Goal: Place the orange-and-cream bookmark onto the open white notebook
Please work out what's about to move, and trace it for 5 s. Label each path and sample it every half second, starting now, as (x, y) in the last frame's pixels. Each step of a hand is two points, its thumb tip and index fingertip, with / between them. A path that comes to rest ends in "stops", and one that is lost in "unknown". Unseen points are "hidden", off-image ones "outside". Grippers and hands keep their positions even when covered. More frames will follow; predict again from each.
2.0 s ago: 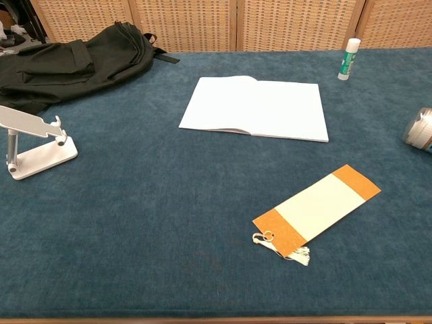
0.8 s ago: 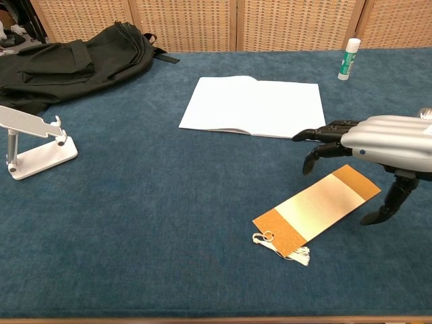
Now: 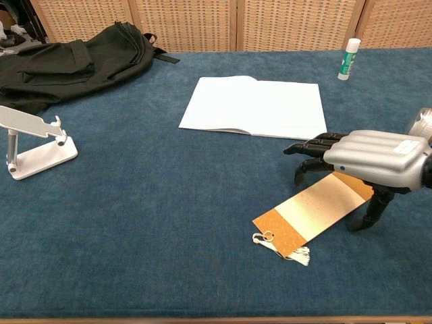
orange-and-cream bookmark: (317, 208) (317, 208) (322, 210) (303, 172) (290, 124) (291, 109) (288, 107) stops
five-fingered robot hand: (348, 228)/(297, 184) (344, 230)/(293, 188) (343, 229)/(306, 196) (321, 191)/(289, 162) (306, 135)/(279, 116) (310, 112)/(283, 99) (309, 103)/(268, 87) (308, 95)/(262, 77) (307, 94)/(298, 90) (331, 98)/(330, 95) (334, 108)/(333, 104)

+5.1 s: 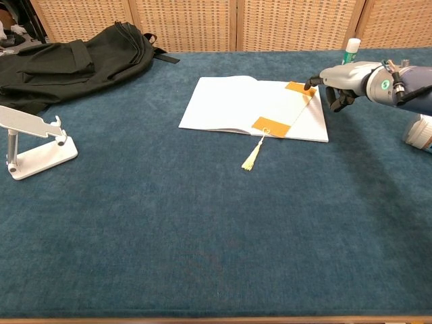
orange-and-cream bookmark: (286, 108) (283, 109) (275, 110) (270, 109) stops
five-fingered robot hand: (333, 111)/(332, 107) (328, 115)/(327, 111) (318, 114)/(316, 110) (311, 113)/(309, 109) (305, 111)/(303, 107) (295, 105)/(293, 101) (290, 90)/(289, 86) (318, 111)/(316, 107) (341, 150)/(339, 145) (321, 165)/(319, 160) (313, 167)/(310, 162)

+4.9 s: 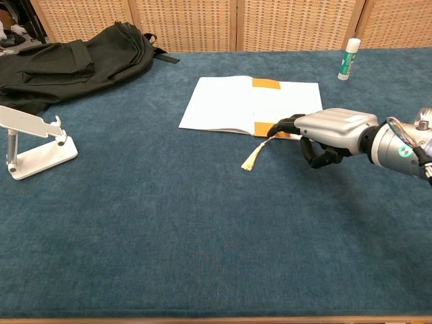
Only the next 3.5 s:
five-fingered robot hand: (314, 167)/(311, 162) (307, 167)/(305, 162) (305, 164)/(303, 160) (305, 160)/(303, 156) (305, 161)/(302, 156) (300, 161)/(298, 156) (289, 127)/(287, 122) (360, 101)/(338, 1)

